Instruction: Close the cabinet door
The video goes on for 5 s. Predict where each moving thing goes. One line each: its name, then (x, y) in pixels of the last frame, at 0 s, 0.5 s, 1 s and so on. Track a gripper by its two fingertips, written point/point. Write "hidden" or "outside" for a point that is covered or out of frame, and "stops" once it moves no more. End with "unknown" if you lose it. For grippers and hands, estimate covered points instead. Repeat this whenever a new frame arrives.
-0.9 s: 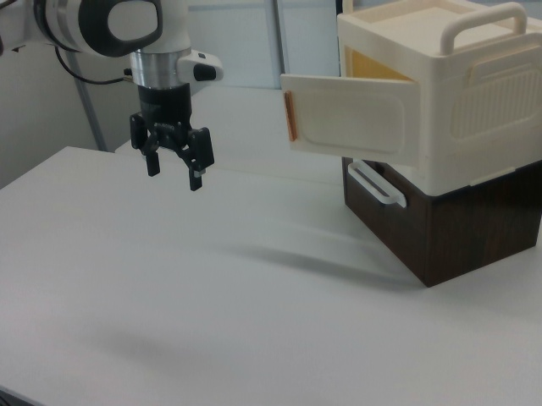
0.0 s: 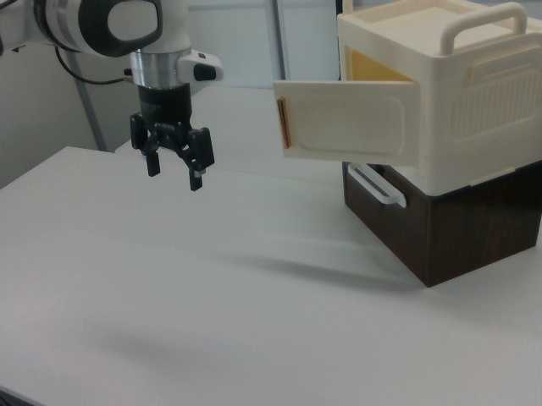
cream cabinet door with orange handle: (348, 122) (347, 123) (346, 124) (349, 121) (353, 117) (357, 113) (369, 109) (380, 104) stops
gripper: (197, 188)/(158, 176) (196, 189)/(159, 176) (191, 192)/(177, 188) (237, 163)/(236, 163) (284, 142)/(283, 142) (322, 111)/(321, 111) (340, 98)/(338, 98) (359, 100)/(357, 99) (364, 100)/(362, 100) (340, 99)/(338, 98) (237, 165)/(229, 163)

